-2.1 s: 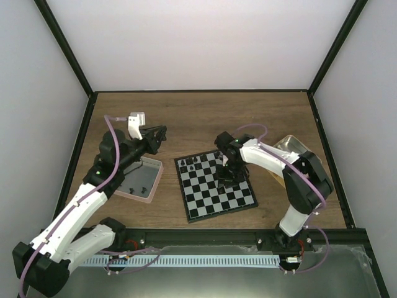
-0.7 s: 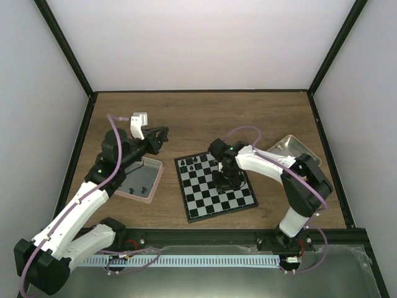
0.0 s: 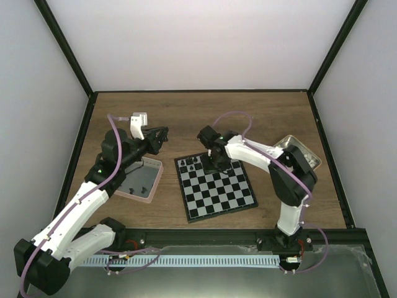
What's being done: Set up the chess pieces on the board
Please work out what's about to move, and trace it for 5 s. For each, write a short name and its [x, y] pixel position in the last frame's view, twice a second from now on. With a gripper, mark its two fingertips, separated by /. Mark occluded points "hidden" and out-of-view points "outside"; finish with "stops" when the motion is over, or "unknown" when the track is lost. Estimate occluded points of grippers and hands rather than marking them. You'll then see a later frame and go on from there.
tall black chess piece: [167, 137] [166, 138] [166, 138] [168, 135] [171, 128] [173, 127] [177, 128] [182, 139] [184, 141] [184, 142] [187, 142]
robot's left gripper: [166, 128]/[168, 129] [166, 129]/[167, 129] [166, 130]/[168, 130] [166, 127]/[168, 127] [170, 123]/[171, 122] [172, 122]/[173, 121] [166, 124]/[177, 122] [179, 136]/[182, 136] [180, 139]/[183, 139] [179, 137]/[181, 137] [188, 139]/[190, 140]
robot's right gripper: [210, 171]/[212, 171] [205, 165]/[207, 165] [204, 165]/[209, 164] [194, 153]/[203, 153] [170, 135]/[178, 131] [170, 135]/[173, 134] [175, 137]/[177, 135] [181, 143]/[183, 139] [181, 146]/[183, 142] [182, 154]/[189, 142] [212, 154]/[225, 152]

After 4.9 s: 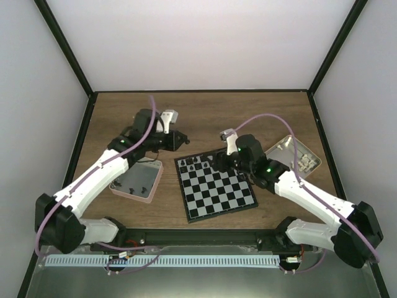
tall black chess piece: [187, 142] hidden hidden hidden hidden hidden hidden [210, 153] stops
robot's left gripper: [184, 138]/[186, 138] [209, 141]/[211, 142] [212, 146]/[214, 146] [210, 149]/[212, 150] [210, 151]/[212, 152] [209, 152]/[213, 153] [208, 146]/[214, 148] [173, 144]/[187, 145] [136, 163]/[152, 158] [136, 175]/[147, 171] [135, 187]/[145, 183]
robot's right gripper: [205, 156]/[218, 151] [228, 155]/[241, 159] [243, 154]/[256, 161] [244, 155]/[256, 162] [243, 155]/[256, 161] [243, 155]/[256, 161] [243, 155]/[256, 161] [237, 164]/[251, 168] [232, 158]/[246, 161] [229, 151]/[244, 152] [233, 150]/[247, 151]

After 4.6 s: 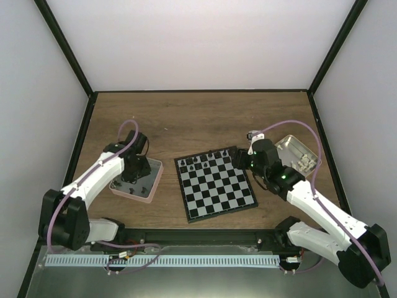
black pawn: [144, 190] [144, 190] [144, 190] [146, 184] [148, 178] [148, 178] [146, 180] stops
robot's left gripper: [138, 176]/[146, 173] [136, 189]/[146, 185] [140, 189]/[146, 187] [143, 182]/[145, 182] [141, 173]/[148, 169] [144, 177]/[153, 174] [145, 180]/[151, 178] [138, 178]/[147, 174] [140, 182]/[146, 179] [140, 179]/[145, 177] [143, 179]/[144, 178]
robot's right gripper: [230, 150]/[244, 150] [233, 151]/[246, 151] [232, 150]/[246, 150] [231, 149]/[245, 149] [228, 151]/[241, 152] [227, 156]/[239, 157] [227, 157]/[239, 158] stops

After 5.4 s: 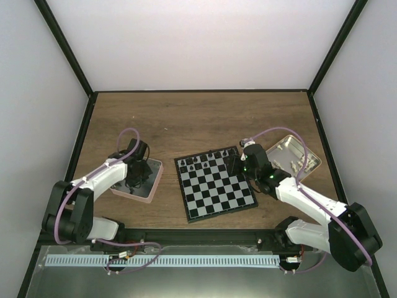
black pawn: [145, 179] hidden hidden hidden hidden hidden hidden [194, 155] [202, 153] [202, 154] hidden
robot's left gripper: [143, 177]/[144, 177] [148, 166]/[151, 163] [145, 173]/[153, 168] [147, 165]/[154, 161] [149, 166]/[152, 164] [149, 167]/[151, 166] [167, 153]/[168, 150] [195, 155]/[195, 152] [201, 152]/[201, 149] [201, 152]/[201, 149] [187, 160]/[190, 148]
robot's right gripper: [225, 158]/[235, 159] [219, 157]/[229, 157] [218, 159]/[228, 159] [218, 159]/[228, 159] [219, 159]/[228, 159] [218, 160]/[228, 160] [197, 162]/[206, 159] [191, 155]/[198, 154] [198, 157]/[202, 157] [200, 155]/[201, 155] [207, 159]/[208, 159]

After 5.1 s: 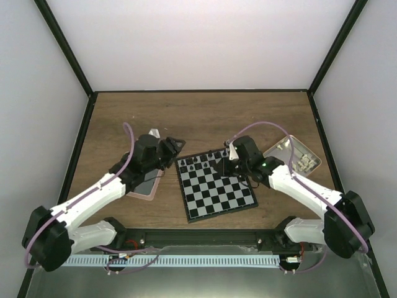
pink tray: [137, 175] [137, 175] [137, 175] [137, 175] [137, 175] [137, 175] [137, 175] [137, 175] [137, 175] [137, 175] [134, 187]
black pawn: hidden [233, 194] [233, 194] [232, 192] hidden [213, 163] stops
robot's left gripper: [179, 152]/[185, 142] [164, 144]/[177, 144] [162, 145]/[175, 145] [161, 146]/[174, 146] [158, 153]/[172, 152] [155, 158]/[169, 156] [155, 159]/[169, 157] [154, 161]/[168, 158] [149, 174]/[164, 170] [152, 183]/[161, 180] [155, 187]/[155, 187]
robot's right gripper: [214, 168]/[216, 168] [233, 197]/[235, 197] [231, 195]/[237, 194] [231, 195]/[233, 194] [219, 168]/[220, 168] [214, 160]/[216, 160] [214, 161]/[216, 161] [212, 161]/[216, 161] [210, 160]/[214, 159] [210, 150]/[218, 150] [219, 155]/[227, 155]

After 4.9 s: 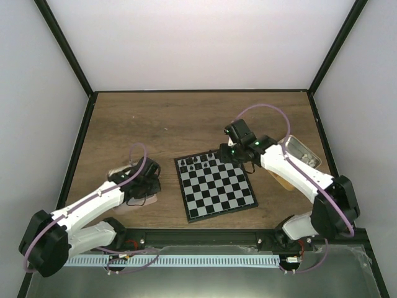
pink tray: [133, 188] [139, 181] [141, 179] stops
robot's left gripper: [154, 187]/[155, 187] [162, 175]/[163, 175] [155, 166]/[160, 163] [155, 174]/[160, 171] [154, 174]/[160, 171] [156, 173]/[161, 170] [154, 172]/[157, 171] [154, 171]/[156, 170] [150, 162]/[152, 162] [190, 143]/[191, 143] [219, 158]/[221, 158]
robot's right gripper: [218, 155]/[226, 155] [220, 152]/[228, 153] [219, 150]/[227, 150] [219, 152]/[226, 152] [219, 152]/[226, 152] [219, 153]/[226, 153] [218, 153]/[226, 154] [218, 155]/[226, 155] [222, 153]/[229, 153] [245, 143]/[253, 146] [265, 147]/[273, 151]

